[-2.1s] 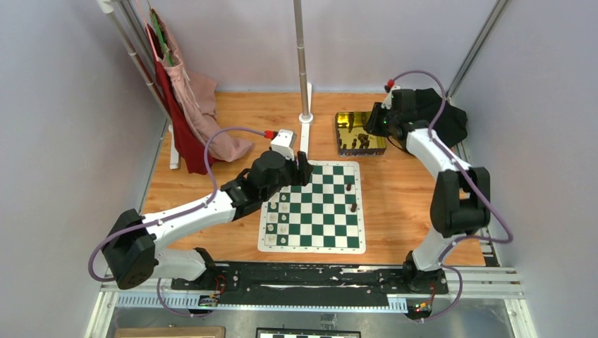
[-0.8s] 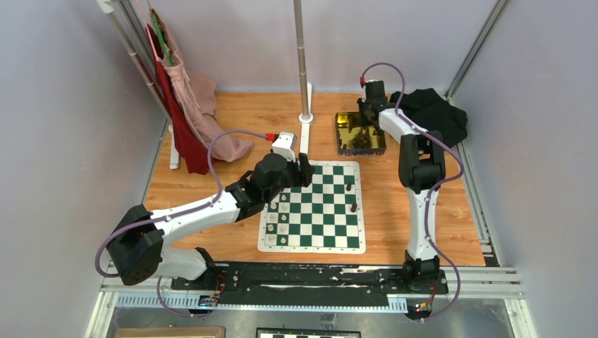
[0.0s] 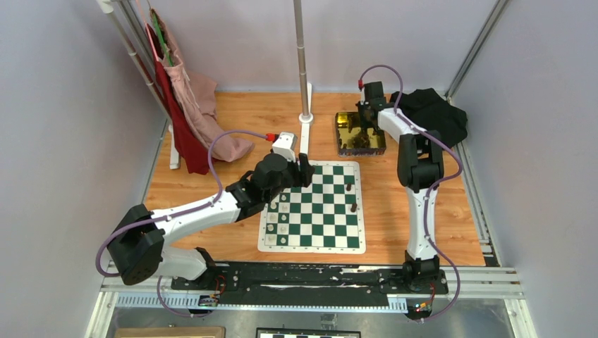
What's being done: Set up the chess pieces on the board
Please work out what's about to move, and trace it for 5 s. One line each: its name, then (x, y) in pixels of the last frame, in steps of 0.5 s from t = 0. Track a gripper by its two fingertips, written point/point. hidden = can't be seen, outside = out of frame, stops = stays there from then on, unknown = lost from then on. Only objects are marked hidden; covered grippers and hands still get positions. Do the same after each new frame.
left gripper: (304, 154)/(313, 169) (297, 156)/(309, 170) (275, 163)/(293, 174) (259, 168)/(280, 177) (251, 169)/(273, 177) (252, 167)/(274, 176) (254, 167)/(275, 176) (254, 167)/(275, 176) (255, 165)/(276, 175) (263, 164)/(280, 176) (268, 163)/(284, 175)
right gripper: (363, 126)/(366, 127) (364, 125)/(368, 126) (344, 151)/(348, 150) (337, 196)/(341, 193) (335, 227)/(340, 224) (334, 232)/(338, 230) stops

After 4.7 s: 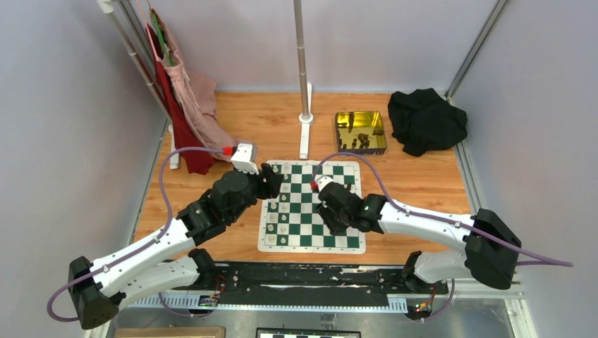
left gripper: (267, 163)/(283, 176) (269, 162)/(285, 175) (270, 162)/(286, 175) (271, 162)/(287, 175) (272, 162)/(289, 175) (272, 162)/(289, 175) (272, 162)/(290, 175) (272, 162)/(290, 175) (272, 162)/(290, 175) (271, 162)/(290, 175) (281, 155)/(296, 169)
right gripper: (334, 234)/(339, 232) (333, 234)/(338, 232) (334, 238)/(340, 235) (337, 238)/(343, 235) (346, 235)/(352, 233) (353, 229)/(358, 227) (352, 226)/(357, 224) (351, 225)/(356, 223) (351, 225)/(357, 223) (351, 219)/(361, 218) (355, 176)/(364, 176)

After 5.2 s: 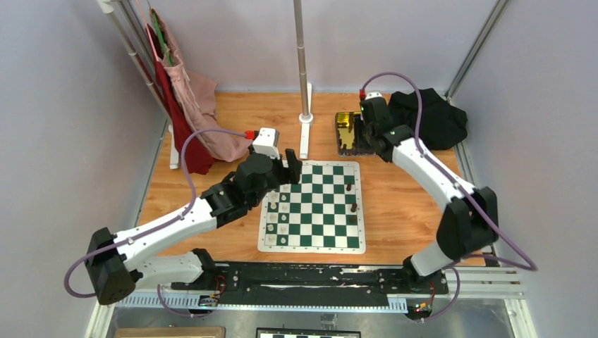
left gripper: (290, 149)/(301, 164) (299, 133)/(309, 150) (303, 126)/(312, 145) (304, 126)/(313, 145) (301, 127)/(312, 145) (294, 129)/(307, 147) (285, 137)/(300, 154) (284, 148)/(301, 164) (286, 151)/(302, 168) stops
right gripper: (357, 147)/(366, 147) (355, 135)/(364, 135) (354, 137)/(362, 137) (353, 142)/(360, 142) (354, 144)/(358, 144) (352, 134)/(356, 134) (351, 163)/(355, 161) (352, 220)/(357, 218) (352, 240)/(358, 238) (351, 246)/(358, 244) (349, 249)/(357, 248)

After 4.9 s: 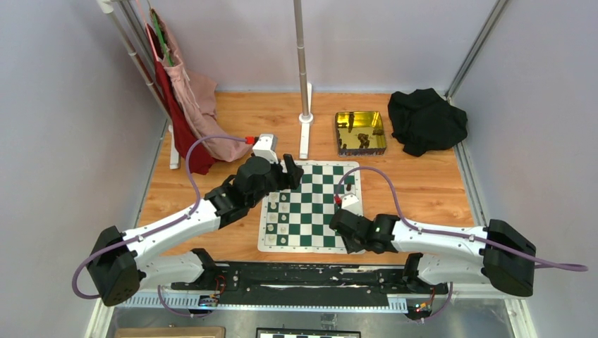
left gripper: (288, 154)/(303, 171) (289, 155)/(304, 172) (291, 145)/(307, 162) (302, 141)/(312, 158) (301, 136)/(311, 153) (301, 135)/(311, 152) (300, 134)/(310, 151) (300, 134)/(310, 151) (296, 134)/(309, 151) (291, 138)/(304, 155) (288, 140)/(302, 157)
right gripper: (349, 251)/(358, 249) (343, 238)/(352, 236) (341, 179)/(350, 178) (340, 131)/(349, 131) (342, 126)/(352, 127) (345, 127)/(353, 127) (347, 128)/(353, 129) (348, 127)/(353, 127) (350, 126)/(355, 126) (349, 139)/(353, 139) (342, 155)/(346, 155)

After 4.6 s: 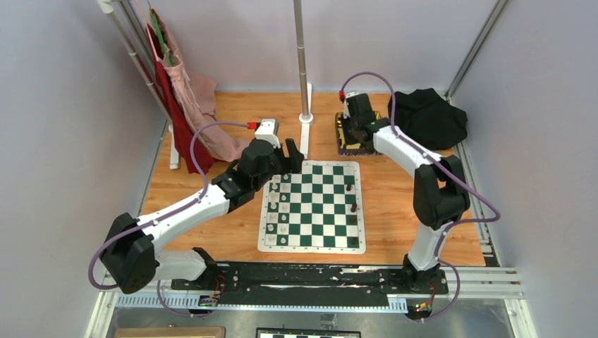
left gripper: (290, 139)/(303, 156) (287, 140)/(302, 157) (285, 141)/(301, 158) (287, 142)/(302, 159) (290, 142)/(303, 159) (292, 141)/(305, 159) (295, 141)/(307, 159) (298, 141)/(308, 159) (301, 141)/(310, 159) (303, 141)/(312, 159) (306, 140)/(314, 160)
right gripper: (348, 144)/(352, 144) (339, 159)/(344, 159) (335, 170)/(340, 170) (335, 171)/(341, 170) (336, 166)/(342, 165) (337, 161)/(343, 160) (338, 156)/(345, 155) (339, 151)/(346, 150) (340, 146)/(347, 145) (341, 141)/(348, 141) (342, 136)/(350, 136)

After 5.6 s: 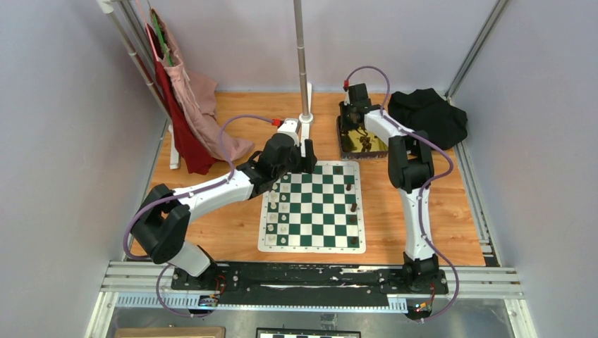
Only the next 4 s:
dark chess pawn: (336, 170) (331, 171) (325, 173) stops
right gripper: (343, 130)/(351, 130) (348, 129)/(355, 129) (353, 128)/(360, 129) (356, 125)/(361, 126) (359, 122)/(364, 123) (359, 139)/(363, 140) (352, 168)/(357, 168) stops

